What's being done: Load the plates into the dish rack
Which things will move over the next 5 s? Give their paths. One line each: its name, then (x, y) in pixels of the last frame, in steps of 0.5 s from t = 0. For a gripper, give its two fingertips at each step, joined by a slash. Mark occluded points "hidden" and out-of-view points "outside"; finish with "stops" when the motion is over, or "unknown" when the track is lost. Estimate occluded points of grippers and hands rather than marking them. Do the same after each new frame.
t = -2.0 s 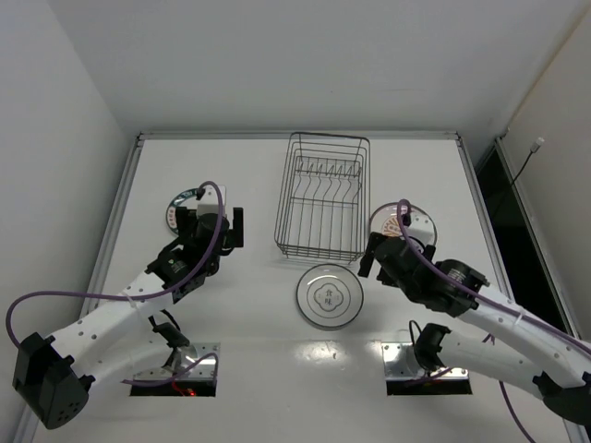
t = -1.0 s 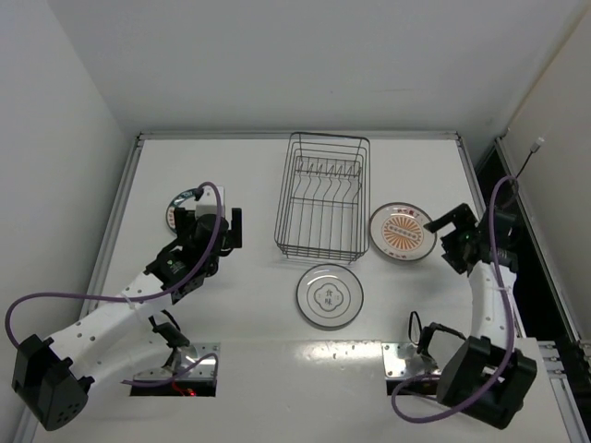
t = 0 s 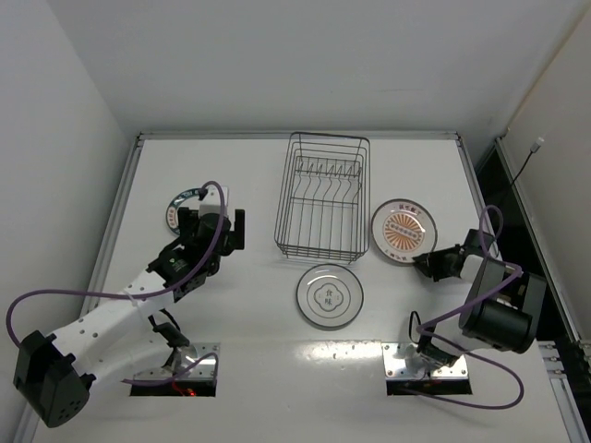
orange sunburst plate: (404, 231) (410, 230) (412, 185) (373, 159) (359, 171) stops
white plate with black characters: (330, 296) (330, 296) (330, 296) (330, 296) (330, 296) (330, 296) (330, 296) (330, 296) (326, 294) (333, 306) (358, 255)
right gripper: (413, 258)/(415, 264) (425, 250)/(426, 254) (426, 200)/(428, 204) (379, 167)/(382, 170) (356, 175)/(360, 176) (349, 174)/(356, 176) (356, 190)/(375, 195) (356, 301)/(376, 312) (351, 301)/(356, 307) (359, 309)/(361, 313) (387, 238)/(388, 241)

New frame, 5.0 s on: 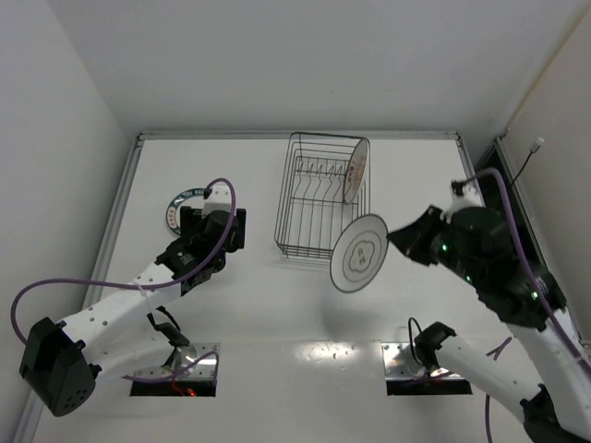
white plate with black characters: (359, 253) (353, 230) (343, 228) (326, 222) (321, 219) (321, 219) (319, 217) (312, 218) (321, 211) (340, 199) (343, 165)
right gripper: (388, 234)/(389, 238) (368, 205)/(376, 210) (347, 206)/(364, 213) (346, 218)/(363, 227) (339, 219)/(359, 229) (333, 220)/(356, 228) (332, 222)/(350, 229) (335, 224)/(340, 230) (339, 212)/(343, 216) (343, 187)/(346, 189) (345, 155)/(350, 157)

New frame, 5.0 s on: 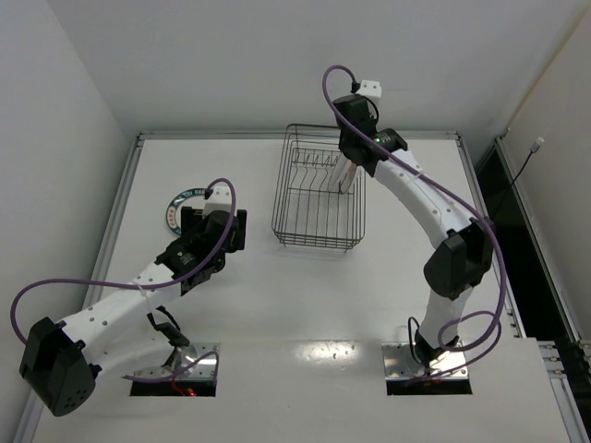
white plate with black characters: (343, 164) (347, 157) (352, 146) (349, 151) (344, 164) stops
green-rimmed plate: (194, 212) (194, 212) (194, 212) (194, 212) (194, 212) (194, 212) (194, 212) (183, 212) hidden hidden (338, 136)
left gripper: (187, 207)/(242, 209) (187, 207)/(242, 210) (188, 208)/(244, 211) (188, 208)/(244, 211) (188, 205)/(242, 210) (188, 198)/(238, 205) (200, 203)/(232, 213) (210, 199)/(214, 202) (226, 161)/(230, 162) (281, 126)/(285, 126) (338, 122)/(342, 124)
right gripper: (345, 154)/(350, 156) (351, 141)/(356, 143) (355, 129)/(360, 130) (353, 136)/(358, 137) (341, 168)/(355, 174) (334, 228)/(360, 244) (339, 271)/(370, 289) (345, 290)/(375, 307) (348, 294)/(377, 311) stops

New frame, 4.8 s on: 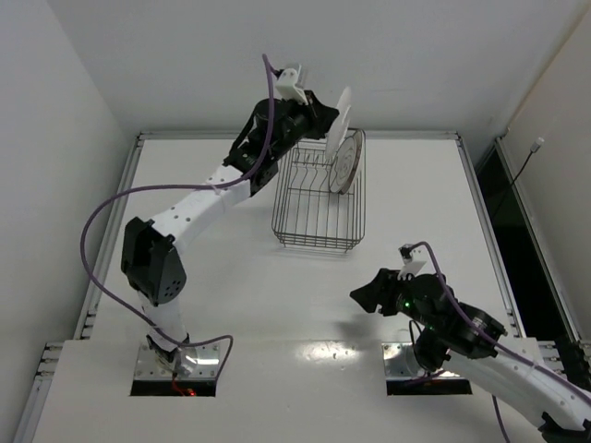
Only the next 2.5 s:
green-rimmed plate: (338, 125) (339, 154) (338, 156) (335, 160) (331, 163) (331, 163)
left gripper: (337, 112)/(341, 113) (341, 139)/(344, 141) (340, 141)/(344, 142) (332, 149)/(342, 147) (323, 160)/(339, 156) (311, 176)/(332, 171)

